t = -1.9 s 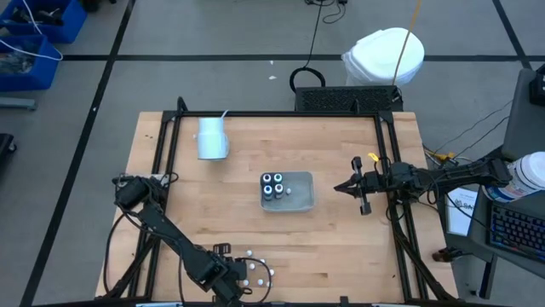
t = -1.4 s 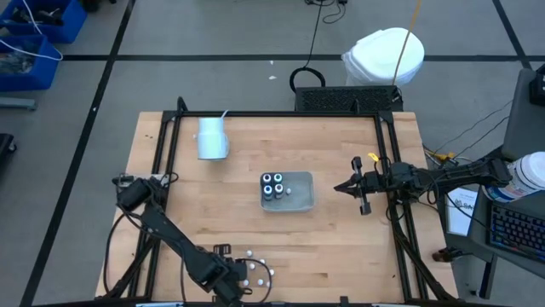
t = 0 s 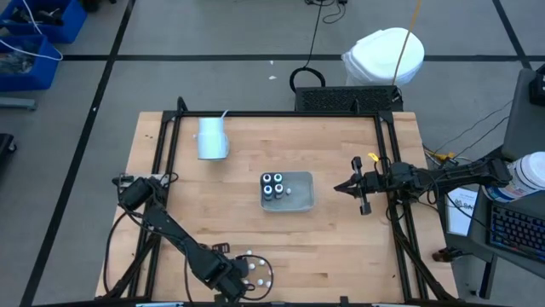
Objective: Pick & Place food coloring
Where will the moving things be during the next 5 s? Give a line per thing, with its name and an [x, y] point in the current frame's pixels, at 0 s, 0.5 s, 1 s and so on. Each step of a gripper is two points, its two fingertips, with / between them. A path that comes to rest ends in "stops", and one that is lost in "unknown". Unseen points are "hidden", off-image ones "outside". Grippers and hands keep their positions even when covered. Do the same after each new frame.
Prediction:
robot's left gripper: [228, 275]/[228, 279] [232, 261]/[232, 265] [282, 214]/[282, 218] [303, 185]/[302, 189] [304, 189]/[304, 192] [301, 191]/[301, 195] [299, 191]/[298, 195] [302, 189]/[302, 194] [302, 177]/[300, 191] [271, 203]/[271, 219] [261, 243]/[259, 259]

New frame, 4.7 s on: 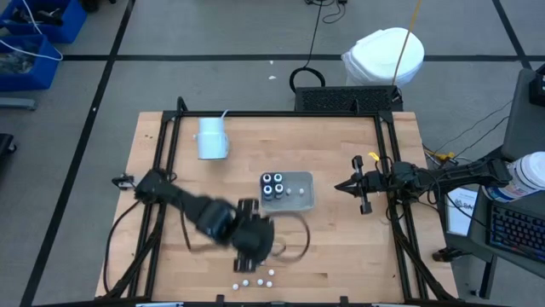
robot's left gripper: [262, 228]/[262, 244] [261, 249]/[258, 263] [257, 246]/[252, 259] [242, 249]/[240, 263] [249, 248]/[247, 261] [249, 246]/[247, 259] [251, 247]/[249, 260] [253, 249]/[250, 262] [254, 248]/[252, 261] [253, 249]/[252, 259] [247, 251]/[247, 254]

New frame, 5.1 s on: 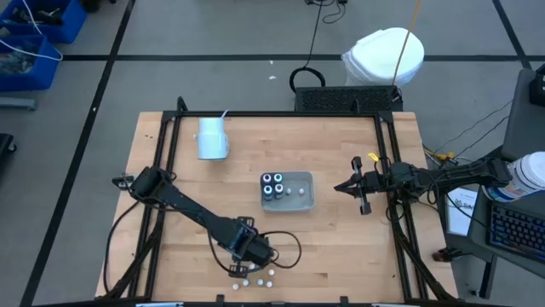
robot's left gripper: [248, 248]/[247, 251] [284, 210]/[283, 214] [298, 190]/[298, 193] [303, 186]/[303, 189] [299, 191]/[299, 194] [297, 193]/[297, 196] [296, 193]/[296, 198] [298, 190]/[298, 194] [297, 197]/[296, 202] stops

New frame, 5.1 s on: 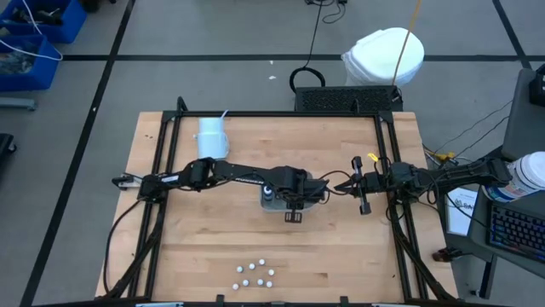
robot's left gripper: [299, 198]/[299, 203] [300, 201]/[299, 206] [298, 199]/[296, 212] [302, 188]/[301, 203] [266, 177]/[266, 182] [245, 177]/[245, 177] [251, 174]/[251, 174] [248, 181]/[248, 182] [248, 183]/[248, 184] [250, 189]/[250, 189] [256, 196]/[256, 196]
robot's right gripper: [335, 187]/[335, 187] [335, 187]/[335, 187] [335, 187]/[335, 187] [335, 187]/[335, 187] [334, 187]/[334, 187] [334, 188]/[334, 188] [332, 186]/[332, 186] [331, 189]/[331, 189] [326, 184]/[326, 184] [317, 186]/[317, 186] [315, 184]/[315, 184]

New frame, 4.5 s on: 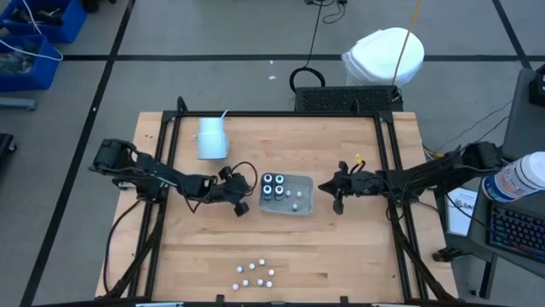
robot's left gripper: [250, 189]/[250, 189] [256, 196]/[256, 196] [263, 201]/[263, 201] [257, 198]/[257, 198] [254, 196]/[255, 196] [255, 195]/[255, 196] [250, 195]/[250, 195] [233, 188]/[233, 188] [234, 194]/[234, 194] stops
robot's right gripper: [317, 186]/[317, 186] [315, 184]/[315, 184] [314, 184]/[314, 184] [314, 183]/[314, 183] [316, 180]/[316, 180] [316, 185]/[316, 185] [318, 197]/[318, 197] [320, 205]/[320, 205] [320, 205]/[320, 205] [292, 231]/[292, 231] [267, 252]/[267, 252]

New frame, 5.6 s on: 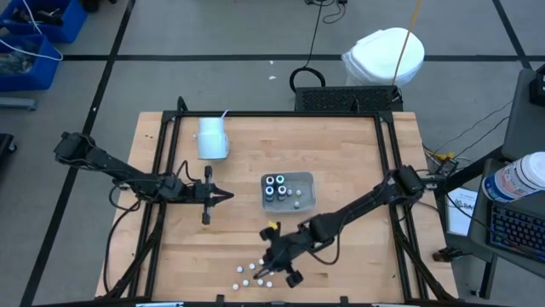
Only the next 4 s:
small white cap: [271, 272] hidden hidden hidden hidden hidden [284, 244] [291, 216] [296, 193]
robot's right gripper: [263, 266]/[263, 265] [268, 280]/[263, 271] [274, 280]/[268, 271] [273, 278]/[268, 270] [272, 277]/[269, 271] [272, 274]/[271, 272] [277, 258]/[276, 255] [291, 206]/[292, 203] [295, 197]/[295, 194]

